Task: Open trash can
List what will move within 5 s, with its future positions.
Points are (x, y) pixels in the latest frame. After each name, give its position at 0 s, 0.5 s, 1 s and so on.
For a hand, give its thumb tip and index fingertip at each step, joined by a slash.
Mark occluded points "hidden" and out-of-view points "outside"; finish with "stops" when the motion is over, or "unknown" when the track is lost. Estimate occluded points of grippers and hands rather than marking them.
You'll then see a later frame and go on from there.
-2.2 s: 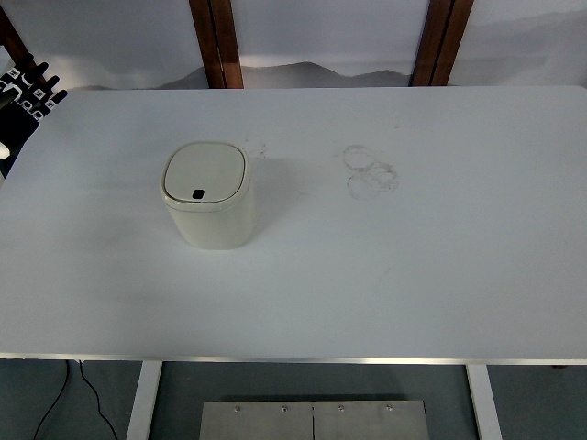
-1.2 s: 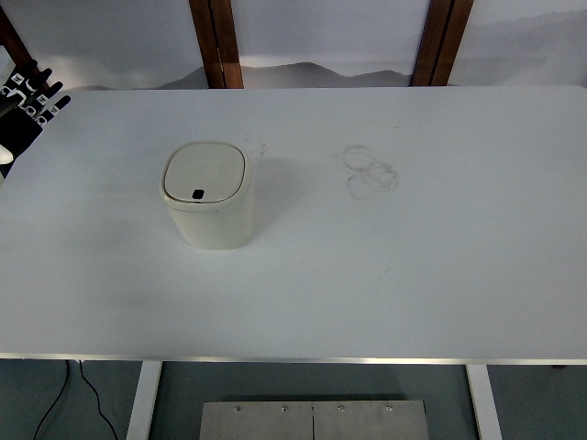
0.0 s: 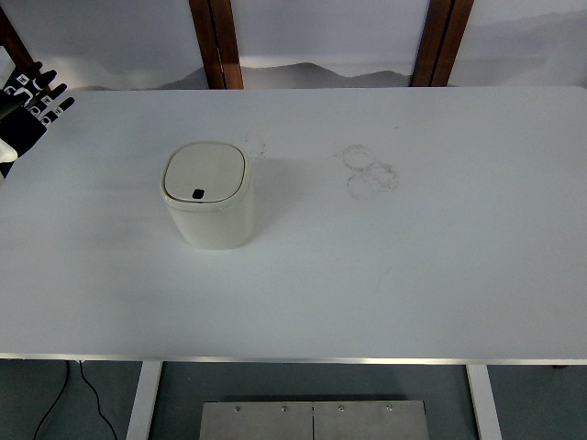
black and white robot hand: (27, 96)/(40, 63) (93, 69)/(88, 44) (133, 104)/(136, 65) (164, 157)/(184, 95) (158, 198)/(197, 132) (165, 218)/(212, 154) (174, 226)/(223, 165) (176, 227)/(223, 167) (178, 229)/(224, 169) (175, 229)/(222, 170) (175, 221)/(222, 161)

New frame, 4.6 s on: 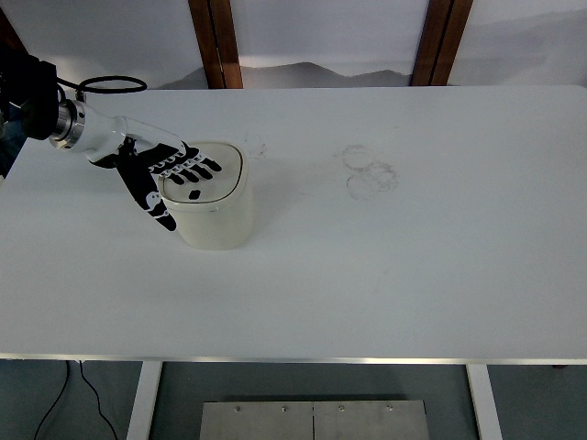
black and white robot hand: (174, 229)/(221, 170) (175, 219)/(223, 158) (177, 211)/(224, 150) (181, 217)/(229, 156) (183, 225)/(232, 165) (183, 228)/(232, 170) (183, 230)/(231, 171) (180, 224)/(227, 166) (179, 178)/(221, 116) (179, 105)/(212, 36) outside

